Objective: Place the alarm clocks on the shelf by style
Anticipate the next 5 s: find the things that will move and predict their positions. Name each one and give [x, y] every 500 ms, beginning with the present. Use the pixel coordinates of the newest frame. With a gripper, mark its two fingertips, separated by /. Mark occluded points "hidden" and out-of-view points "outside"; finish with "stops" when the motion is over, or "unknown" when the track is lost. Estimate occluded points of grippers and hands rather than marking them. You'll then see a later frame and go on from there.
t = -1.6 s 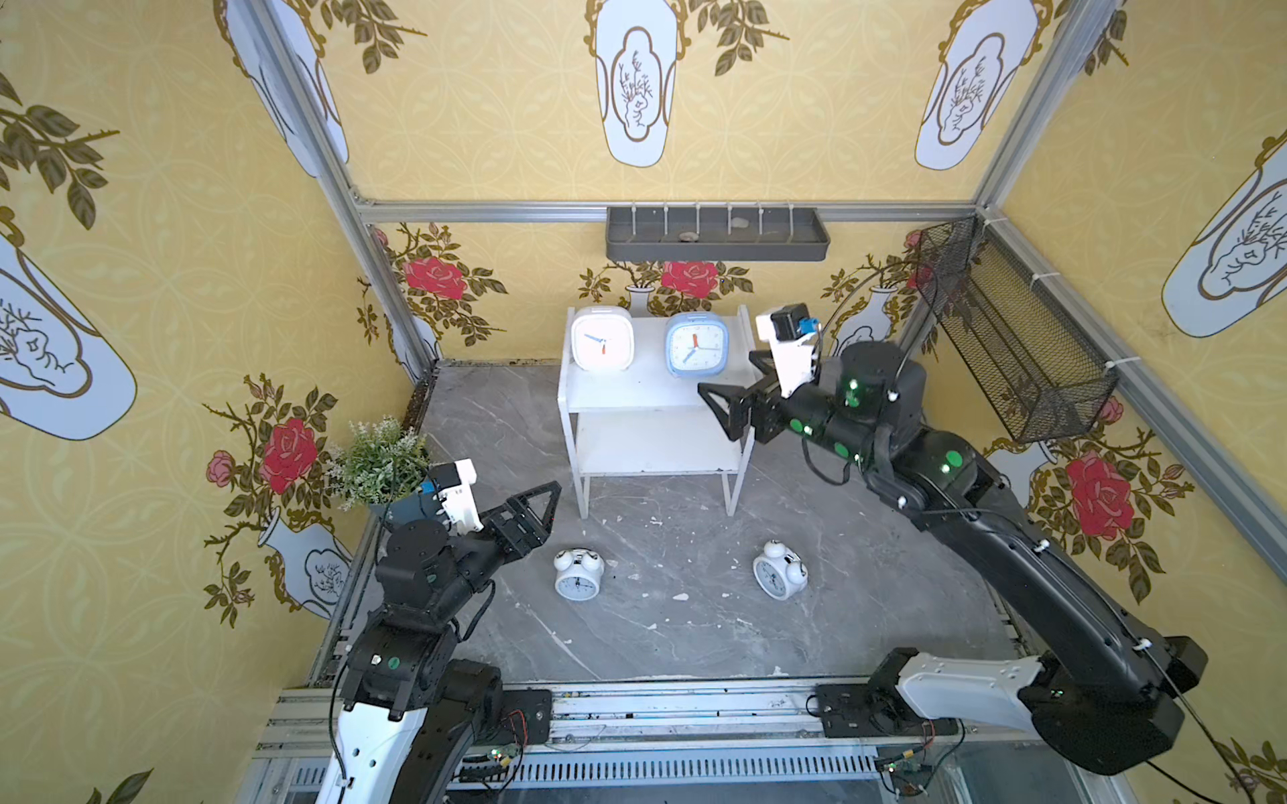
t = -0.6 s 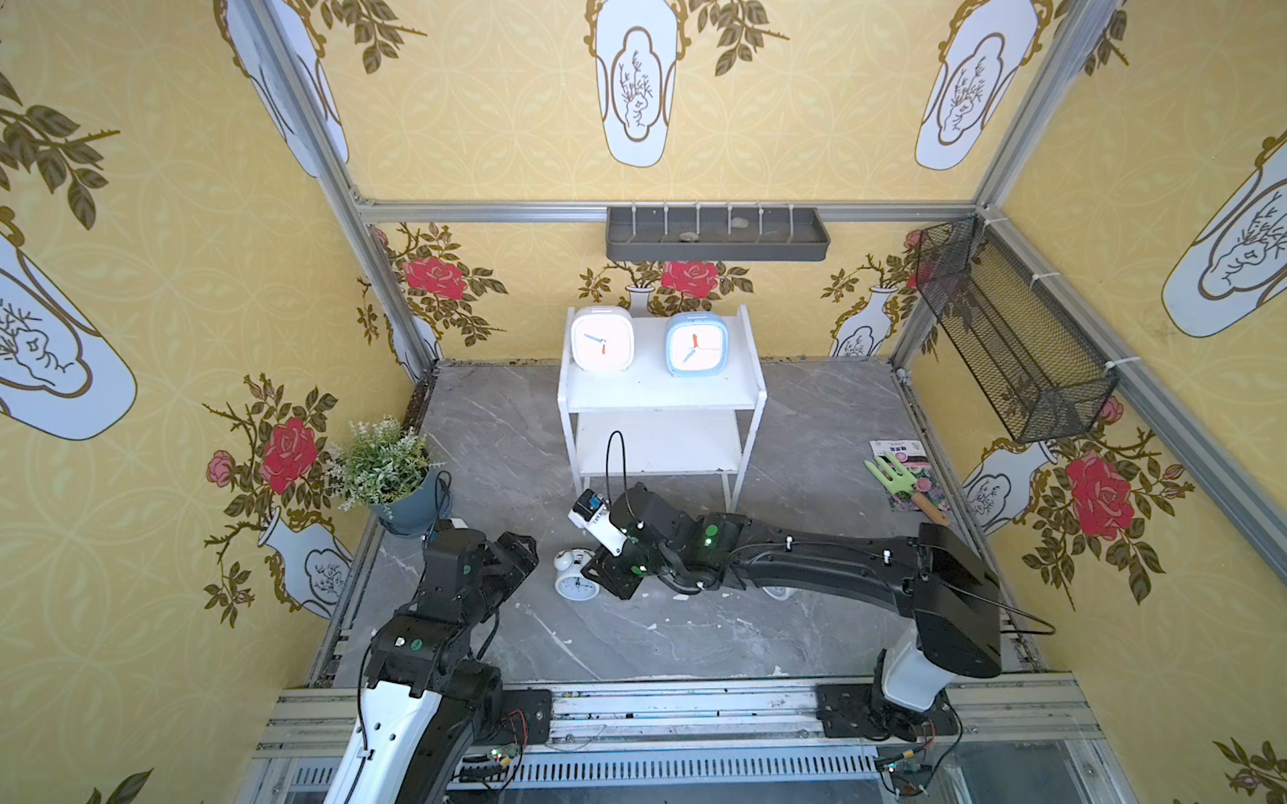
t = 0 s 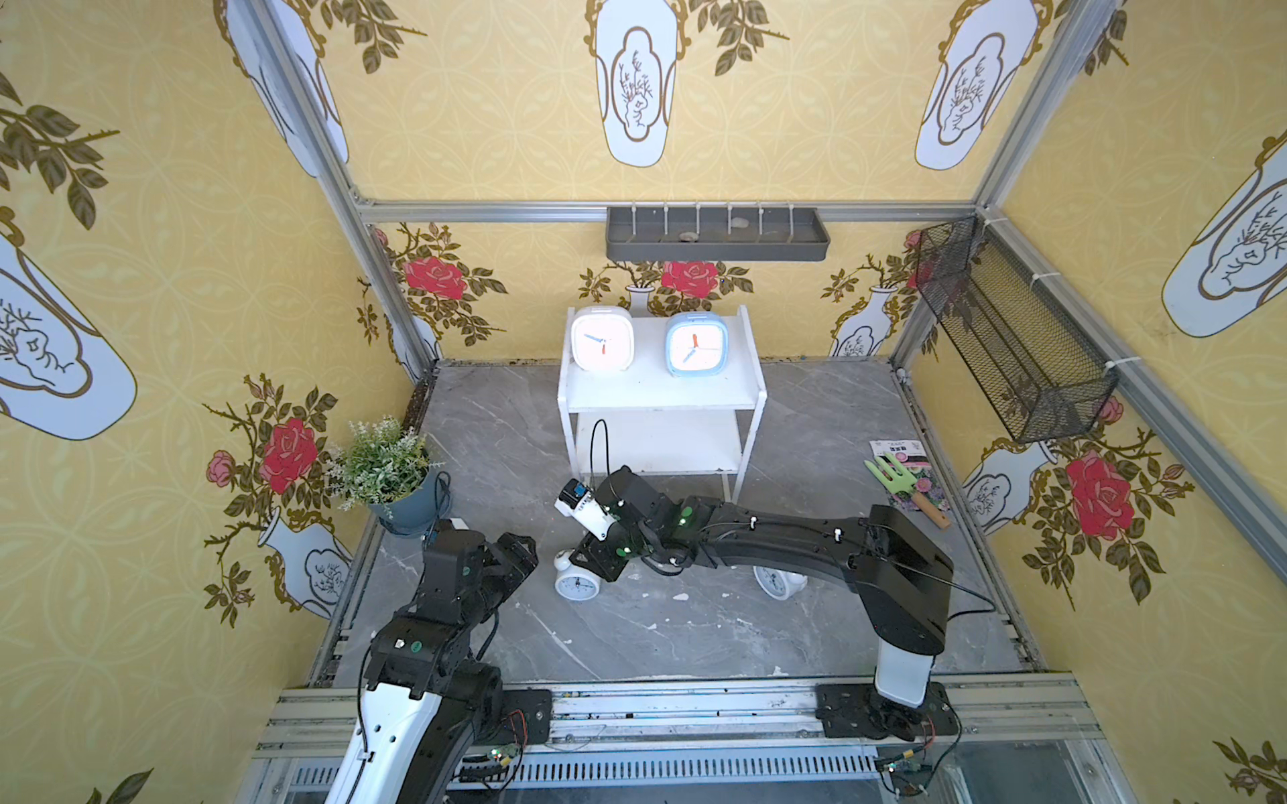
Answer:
white twin-bell alarm clock: [579, 575] [579, 580] [595, 589] [625, 594] [629, 587] [648, 573] [681, 562] [694, 560] [685, 559] [676, 558] [671, 557]
robot's left gripper: [504, 572]/[532, 541] [505, 574]/[533, 544] [511, 569]/[539, 539] [526, 564]/[550, 537] [533, 560]/[558, 538] [546, 532]/[575, 525] [620, 523]/[666, 559] [651, 536]/[691, 594] stops
robot's right gripper: [571, 559]/[582, 545] [574, 559]/[575, 558] [589, 571]/[590, 570] [634, 577]/[634, 576] [633, 571]/[634, 571] [649, 556]/[650, 556] [701, 539]/[702, 538] [707, 535]/[708, 535] [695, 541]/[696, 540] [684, 537]/[685, 536] [681, 538]/[683, 537]

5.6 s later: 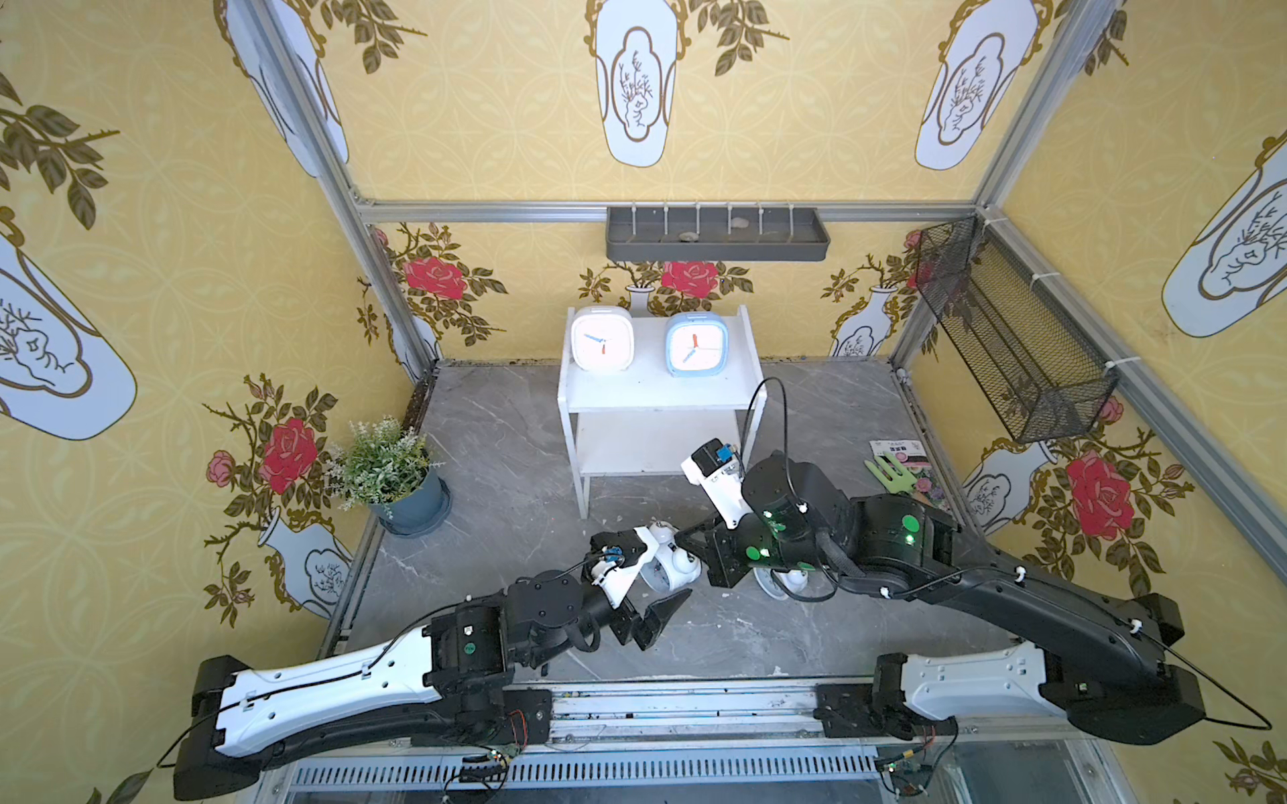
white twin-bell alarm clock: [668, 557] [666, 557] [633, 503] [631, 474] [627, 464] [625, 454] [624, 446] stops
robot's left gripper: [651, 539]/[690, 592] [650, 541]/[684, 584] [615, 499]/[662, 513] [614, 468]/[660, 475] [608, 457]/[653, 466] [606, 446]/[651, 453] [605, 441]/[650, 445] [599, 439]/[644, 442] stops
robot's right gripper: [677, 539]/[678, 538] [674, 539]/[677, 537] [722, 519]/[743, 509] [753, 524]/[771, 515] [754, 523]/[771, 514] [749, 524]/[765, 515] stops

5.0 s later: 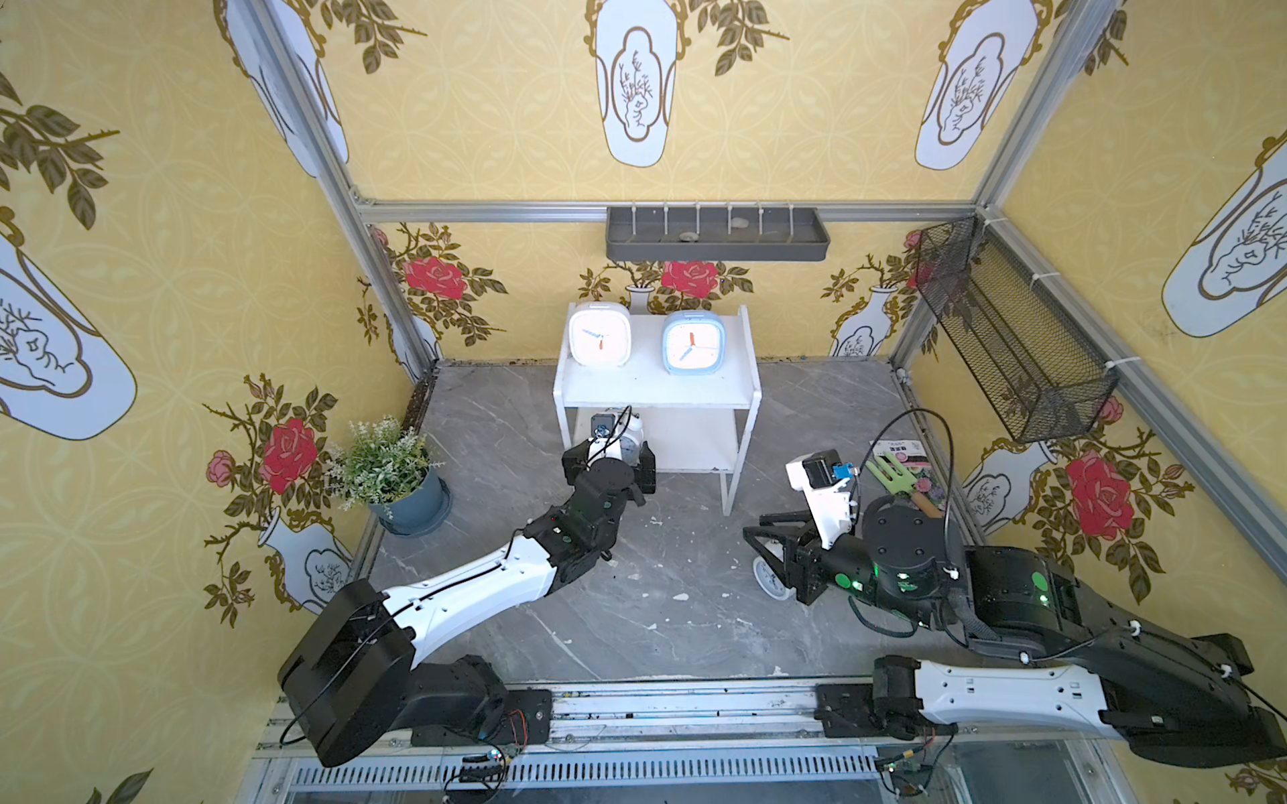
white twin-bell alarm clock: [780, 571] [780, 571] [780, 571] [780, 571] [780, 571] [780, 571] [780, 570] [779, 568] [782, 566] [753, 572] [724, 568]
robot's left gripper: [589, 442]/[645, 444] [587, 454]/[643, 457] [596, 487]/[652, 495] [569, 522]/[625, 529] [539, 539]/[588, 536] [545, 547]/[592, 546] [557, 542]/[604, 542] stops
robot's right gripper: [744, 533]/[760, 522] [744, 531]/[763, 519] [745, 528]/[771, 514] [760, 532]/[791, 531] [778, 550]/[811, 556] [779, 547]/[797, 551] [782, 551]/[795, 553] [785, 552]/[795, 554] [790, 555]/[792, 555] [754, 560]/[756, 560] [705, 560]/[708, 559]

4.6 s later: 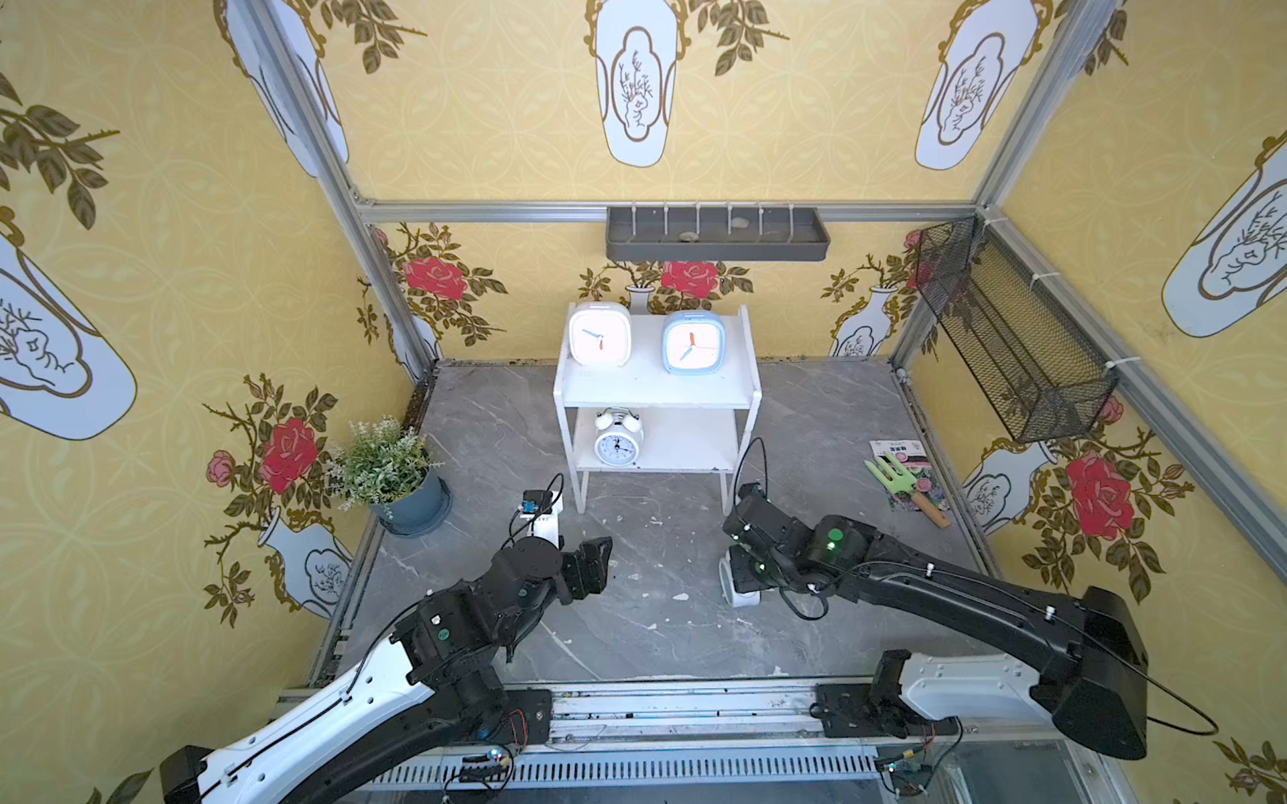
white twin-bell alarm clock: [742, 575] [720, 567] [698, 579] [693, 577] [692, 577] [692, 577] [691, 572] [690, 559] [687, 529] stops
robot's left gripper: [564, 540]/[611, 542] [562, 542]/[608, 544] [565, 543]/[611, 544] [568, 542]/[614, 544] [570, 541]/[616, 543] [572, 542]/[618, 545] [573, 544]/[618, 548] [575, 537]/[623, 545] [617, 517]/[664, 557] [652, 520]/[696, 578] [645, 516]/[691, 572]
robot's right gripper: [741, 564]/[743, 564] [708, 559]/[711, 559] [700, 566]/[701, 566] [690, 567]/[692, 567] [690, 566]/[707, 561] [697, 569]/[706, 567] [700, 563]/[701, 562] [699, 552]/[701, 551] [703, 517]/[704, 516] stops

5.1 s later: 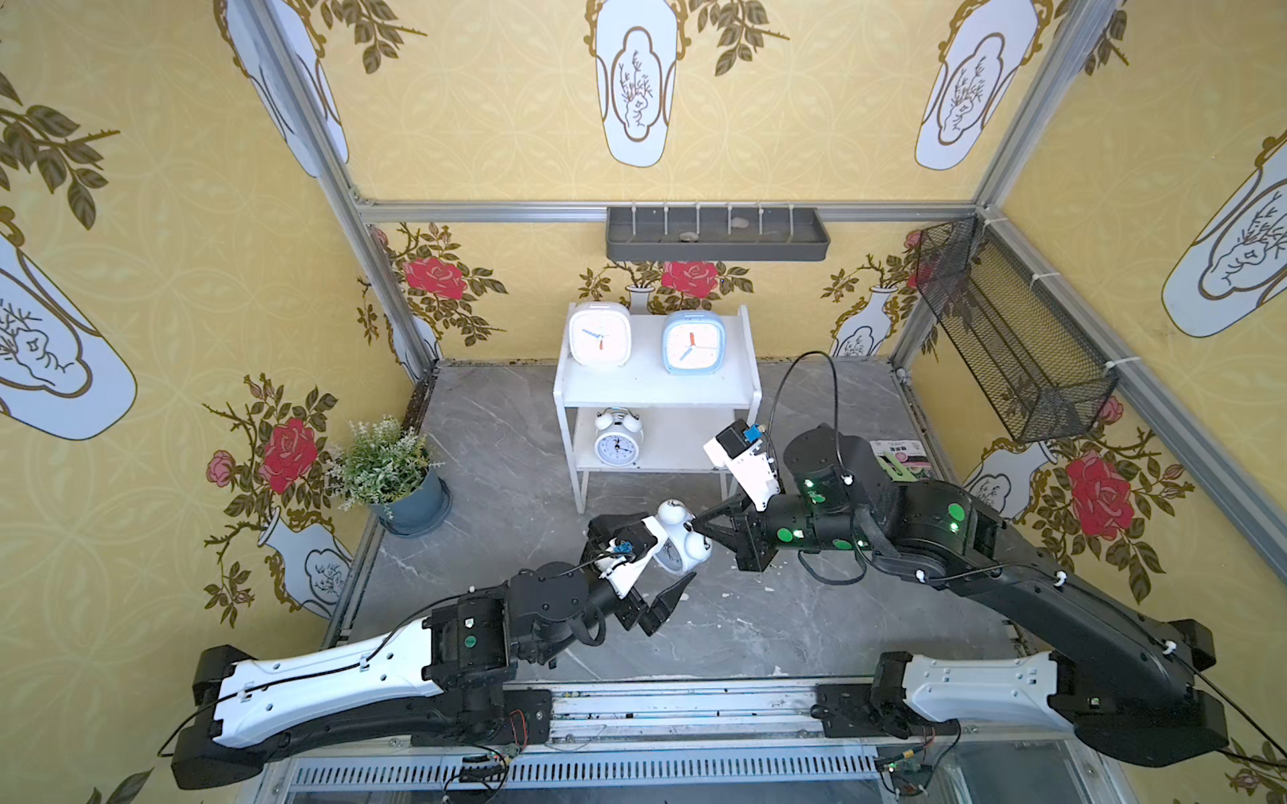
white twin-bell alarm clock: [678, 537] [672, 542] [669, 545] [668, 544] [668, 541] [663, 526] [666, 500] [675, 479] [683, 464] [684, 451] [685, 446]
robot's left gripper: [648, 517]/[693, 573] [648, 519]/[692, 576] [647, 522]/[691, 577] [647, 525]/[686, 573] [646, 522]/[687, 568] [637, 515]/[682, 552] [639, 488]/[691, 507] [652, 478]/[703, 493] [662, 457]/[712, 468] [664, 453]/[713, 460] [664, 443]/[713, 450]
robot's right gripper: [694, 524]/[694, 524] [688, 530]/[689, 529] [682, 530]/[683, 529] [681, 531]/[682, 530] [682, 525]/[683, 524] [697, 490]/[741, 471] [771, 471]/[828, 471] [800, 479]/[863, 486] [809, 487]/[873, 495] stops

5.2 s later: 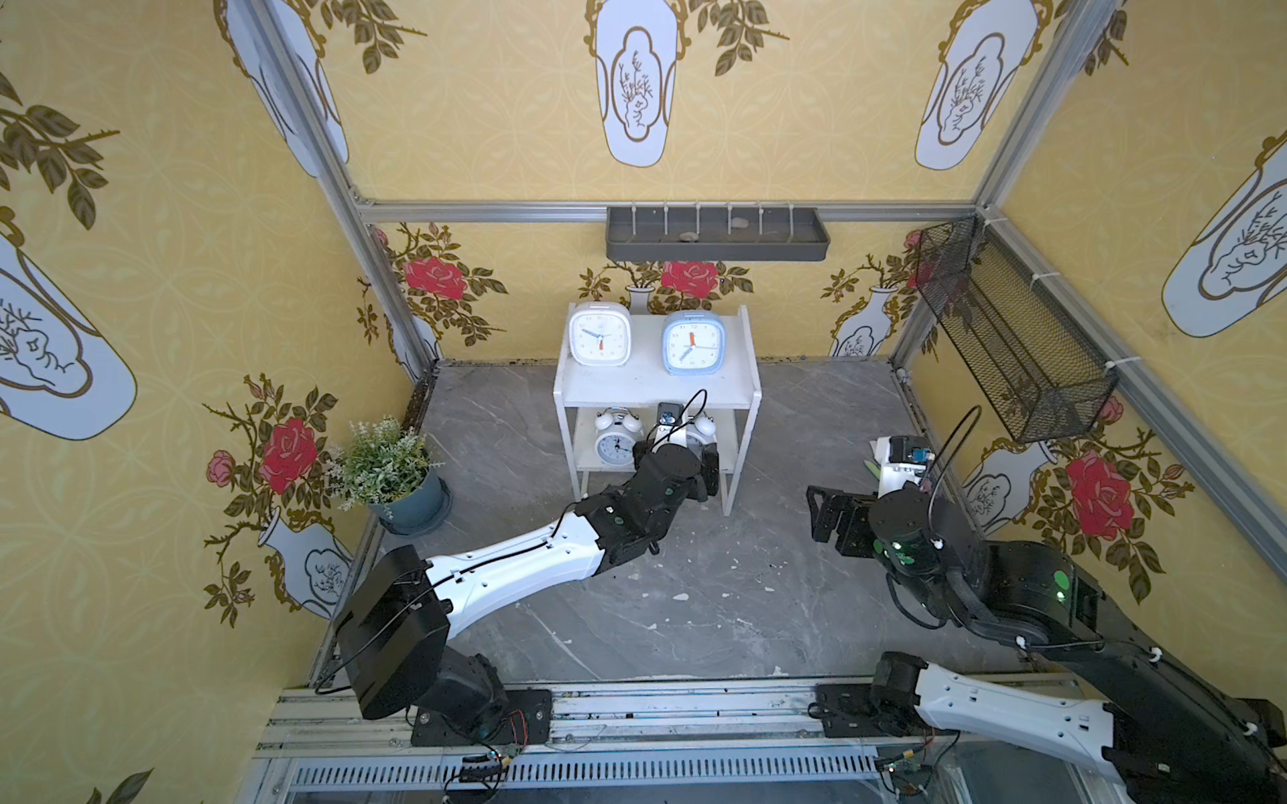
robot's left gripper: [665, 439]/[713, 445] [671, 426]/[718, 433] [671, 423]/[719, 429] [669, 426]/[717, 433] [668, 431]/[715, 437] [665, 437]/[712, 443] [667, 437]/[714, 443] [665, 437]/[713, 441] [662, 438]/[717, 444] [656, 451]/[712, 459] [641, 484]/[699, 498]
robot's right gripper: [810, 490]/[870, 496] [810, 493]/[870, 497] [809, 493]/[868, 497] [808, 494]/[867, 497] [806, 494]/[865, 498] [809, 497]/[867, 500] [810, 499]/[867, 503] [811, 497]/[866, 500] [809, 499]/[864, 501] [808, 498]/[864, 500] [782, 495]/[841, 495]

